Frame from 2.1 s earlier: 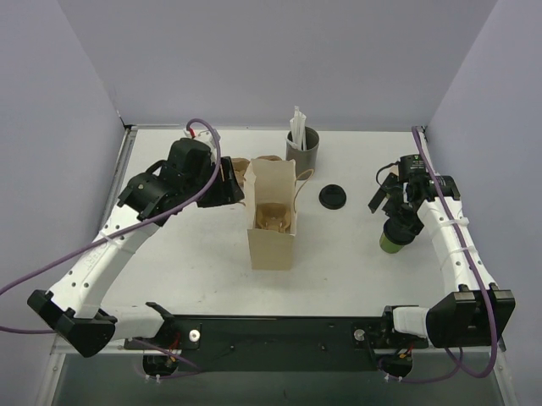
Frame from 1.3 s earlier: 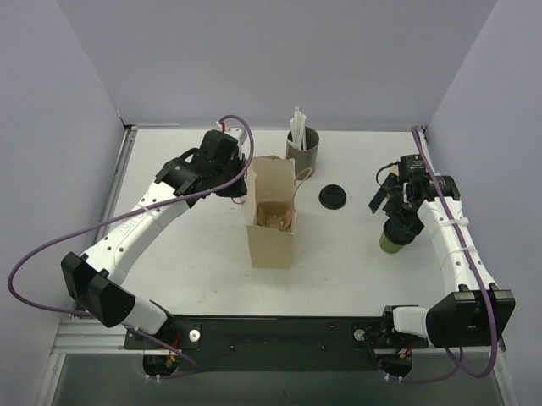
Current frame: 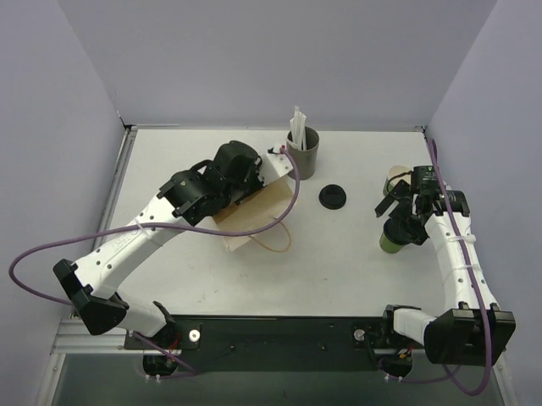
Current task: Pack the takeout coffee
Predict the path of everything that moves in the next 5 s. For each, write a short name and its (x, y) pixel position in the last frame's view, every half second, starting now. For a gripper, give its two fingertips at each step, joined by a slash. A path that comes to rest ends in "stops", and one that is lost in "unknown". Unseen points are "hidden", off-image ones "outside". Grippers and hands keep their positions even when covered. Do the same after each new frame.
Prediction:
brown paper bag: (257, 211) (248, 218) (250, 228) (258, 218) (266, 208) (270, 203) (259, 222) (264, 224) (263, 224) (267, 225) (267, 227)
brown pulp cup carrier: hidden hidden hidden hidden hidden (265, 208) (255, 223) stops
robot's left gripper: (245, 178)/(245, 178) (254, 200)/(254, 200) (247, 199)/(247, 199) (262, 150)/(262, 150) (250, 204)/(250, 204) (258, 184)/(258, 184) (257, 199)/(257, 199) (260, 194)/(260, 194) (262, 192)/(262, 192) (261, 193)/(264, 199) (256, 196)/(262, 208)
robot's right gripper: (380, 216)/(404, 237) (381, 218)/(404, 242) (380, 218)/(402, 242) (377, 201)/(400, 223) (370, 205)/(394, 226) (360, 202)/(384, 221) (347, 203)/(370, 221) (311, 207)/(333, 210) (298, 227)/(312, 224) (308, 231)/(315, 230) (310, 232)/(314, 232)

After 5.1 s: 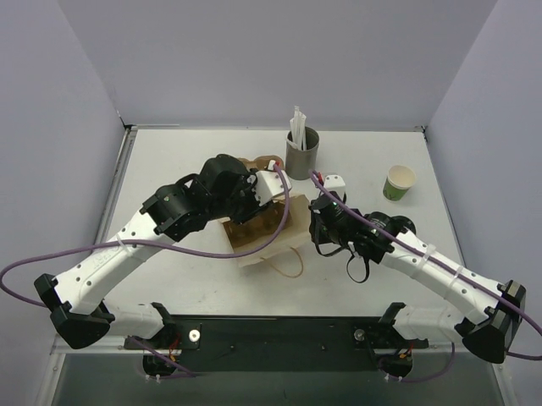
brown paper bag: (267, 228) (269, 230) (269, 229) (270, 226) (271, 226) (274, 232) (275, 236) (271, 237) (267, 235) (269, 235) (272, 237)
robot's left gripper: (254, 196)/(260, 209) (249, 207)/(255, 221) (249, 218)/(249, 218) (247, 218)/(247, 218) (250, 213)/(250, 213) (251, 209)/(251, 209) (255, 214)/(255, 214) (250, 228)/(250, 228) (251, 236)/(251, 236) (256, 238)/(256, 238) (257, 236)/(257, 236)
robot's right gripper: (310, 229)/(313, 229) (311, 228)/(314, 228) (311, 228)/(313, 228) (307, 230)/(317, 229) (310, 209)/(337, 211) (373, 212)/(398, 232) (384, 224)/(408, 247) (379, 231)/(403, 254) (378, 235)/(401, 259) (389, 219)/(412, 242) (396, 216)/(420, 239)

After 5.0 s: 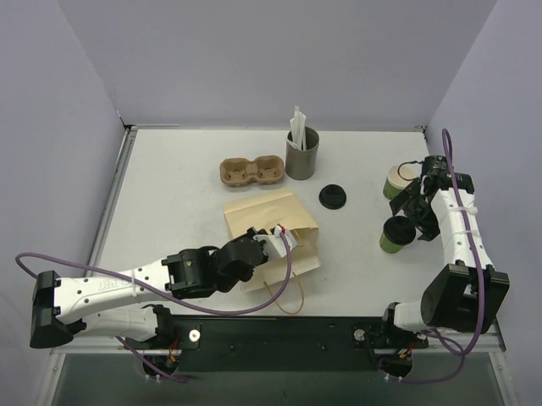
brown paper bag: (272, 237) (274, 238) (274, 238) (274, 237) (274, 235) (279, 230) (280, 223) (278, 218) (279, 222) (283, 229) (286, 229)
green cup with black lid: (395, 235) (395, 235) (395, 235) (395, 235) (394, 234) (387, 226) (375, 218) (349, 234) (315, 230) (294, 231) (288, 233)
robot's left gripper: (258, 236)/(258, 236) (260, 235)/(260, 235) (260, 235)/(260, 235) (260, 234)/(260, 234) (260, 233)/(260, 233) (270, 226)/(270, 226) (279, 222)/(279, 222) stops
robot's right gripper: (396, 216)/(419, 238) (394, 216)/(418, 237) (392, 218)/(414, 238) (389, 220)/(412, 239) (391, 221)/(410, 238) (386, 213)/(404, 233) (383, 206)/(398, 228) (355, 226)/(365, 248) (314, 221)/(327, 240) (291, 226)/(304, 243) (291, 226)/(304, 244)

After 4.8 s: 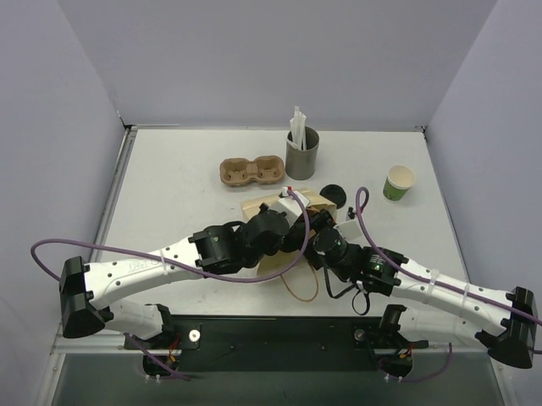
robot's left gripper: (277, 223)/(277, 223) (280, 222)/(280, 222) (283, 220)/(283, 220) (284, 225)/(284, 225) (278, 229)/(278, 229) (275, 230)/(275, 230) (275, 224)/(275, 224) (273, 221)/(273, 221) (273, 227)/(273, 227) (272, 233)/(272, 233) (267, 234)/(267, 234)
robot's right gripper: (286, 227)/(299, 244) (299, 222)/(311, 241) (286, 227)/(299, 245) (284, 234)/(297, 251) (277, 231)/(288, 247) (272, 235)/(285, 251) (267, 237)/(284, 250) (266, 238)/(284, 249) (263, 234)/(280, 246) stops

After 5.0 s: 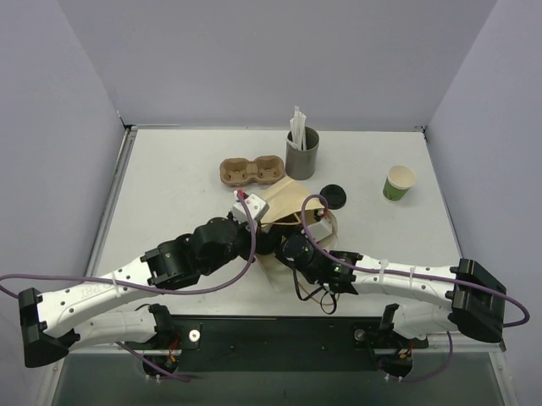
brown paper bag: (290, 229) (287, 236) (283, 234) (280, 227) (278, 222) (276, 220) (268, 215) (262, 209) (253, 202) (246, 201) (252, 206)
robot's left gripper: (267, 234)/(267, 234) (264, 244)/(264, 244) (260, 244)/(260, 244) (256, 238)/(256, 238) (254, 237)/(254, 237) (252, 238)/(252, 238) (242, 232)/(242, 232) (237, 227)/(237, 227) (232, 223)/(236, 224) (209, 214)/(227, 214) (199, 206)/(214, 206)
robot's right gripper: (261, 232)/(277, 245) (258, 239)/(275, 250) (258, 239)/(276, 249) (254, 233)/(273, 241) (255, 228)/(276, 235) (252, 228)/(273, 234) (243, 223)/(265, 229) (237, 216)/(261, 222) (235, 219)/(260, 220) (230, 221)/(255, 219) (240, 229)/(264, 223)

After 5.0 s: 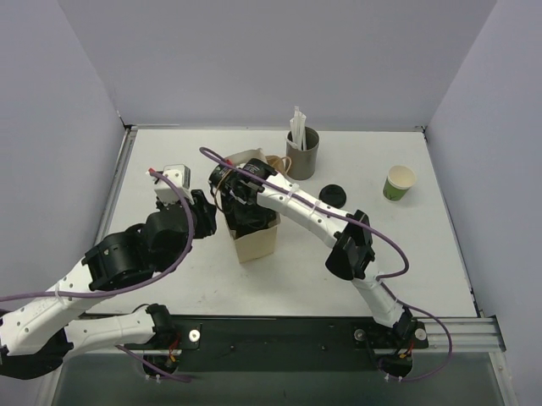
robot's left gripper: (199, 206)/(214, 206) (203, 208)/(218, 208) (207, 209)/(222, 209) (200, 207)/(218, 206) (195, 207)/(217, 206) (190, 205)/(211, 203) (187, 201)/(209, 198) (195, 188)/(205, 187) (189, 182)/(209, 179) (201, 175)/(206, 174) (205, 175)/(205, 175)

